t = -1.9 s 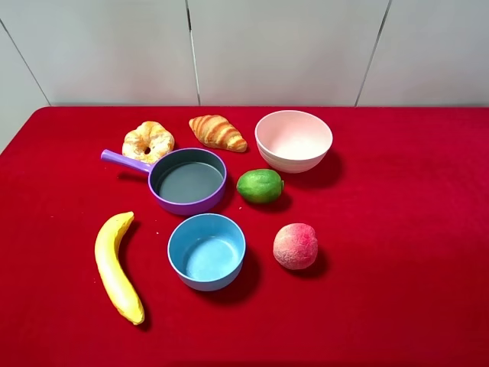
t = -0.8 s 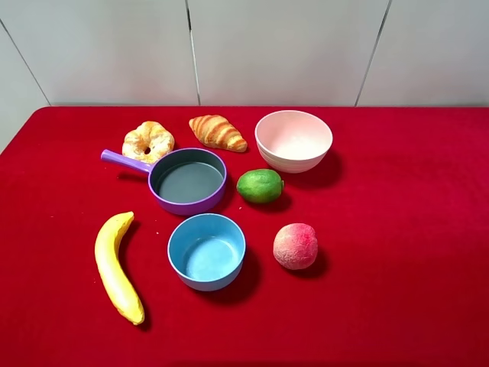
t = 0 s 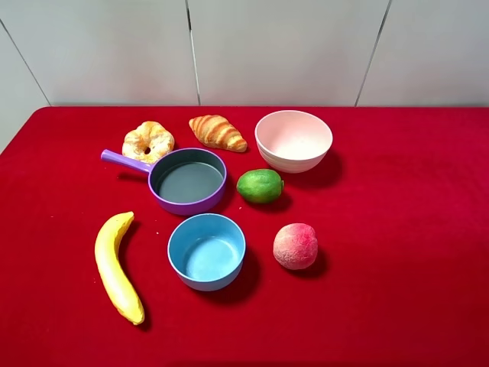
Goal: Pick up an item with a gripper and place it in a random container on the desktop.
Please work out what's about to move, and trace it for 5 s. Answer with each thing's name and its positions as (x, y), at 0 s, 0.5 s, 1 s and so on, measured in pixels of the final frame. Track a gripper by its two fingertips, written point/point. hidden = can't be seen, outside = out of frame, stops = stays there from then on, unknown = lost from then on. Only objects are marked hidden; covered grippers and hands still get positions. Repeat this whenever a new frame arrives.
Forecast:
black robot gripper: outside outside outside outside outside outside (389, 237)/(434, 172) (331, 243)/(369, 178) (293, 256)/(328, 192) (279, 268)/(311, 208) (273, 272)/(304, 215)

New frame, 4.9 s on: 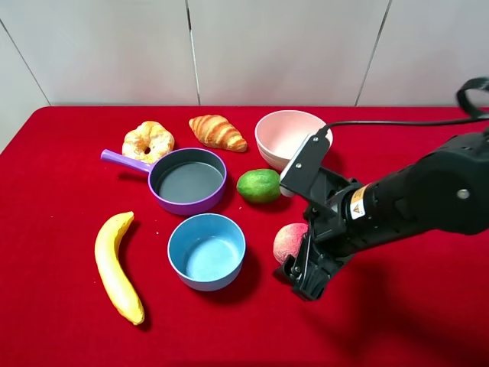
pink peach: (295, 246) (293, 245) (291, 241) (289, 238) (286, 236) (283, 239) (284, 240) (289, 245) (297, 255) (298, 241) (298, 218)
black robot gripper: (274, 273)/(306, 215) (269, 270)/(300, 215) (264, 265)/(296, 212) (261, 263)/(293, 211) (259, 260)/(290, 211) (261, 255)/(286, 219) (261, 255)/(286, 219) (267, 261)/(291, 225) (277, 271)/(301, 234) (277, 258)/(303, 221) (274, 232)/(303, 198)

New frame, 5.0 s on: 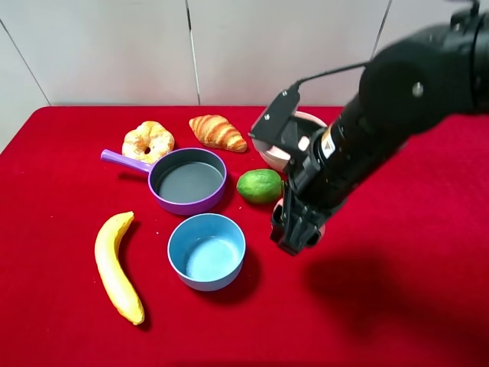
pink peach: (299, 221) (284, 179) (260, 145) (221, 123) (189, 117) (183, 132) (181, 149) (178, 166) (180, 173) (182, 178) (184, 182)
black robot gripper: (275, 236)/(304, 201) (260, 193)/(291, 160) (236, 158)/(267, 127) (198, 135)/(229, 106) (168, 128)/(198, 102) (164, 144)/(192, 117) (163, 162)/(190, 134) (162, 180)/(188, 152) (161, 185)/(190, 154) (160, 188)/(192, 152) (159, 190)/(194, 150)

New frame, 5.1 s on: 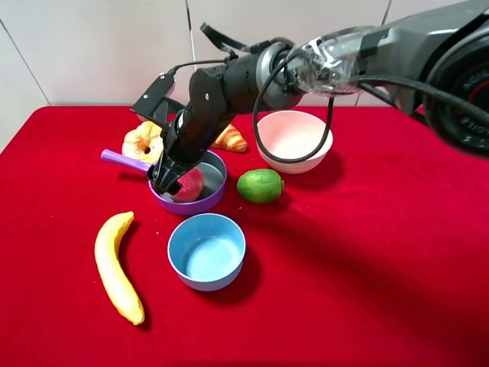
black robot gripper: (159, 190)/(195, 150) (185, 196)/(220, 151) (211, 201)/(245, 151) (258, 214)/(296, 148) (310, 230)/(356, 143) (362, 246)/(416, 138) outside outside outside outside outside

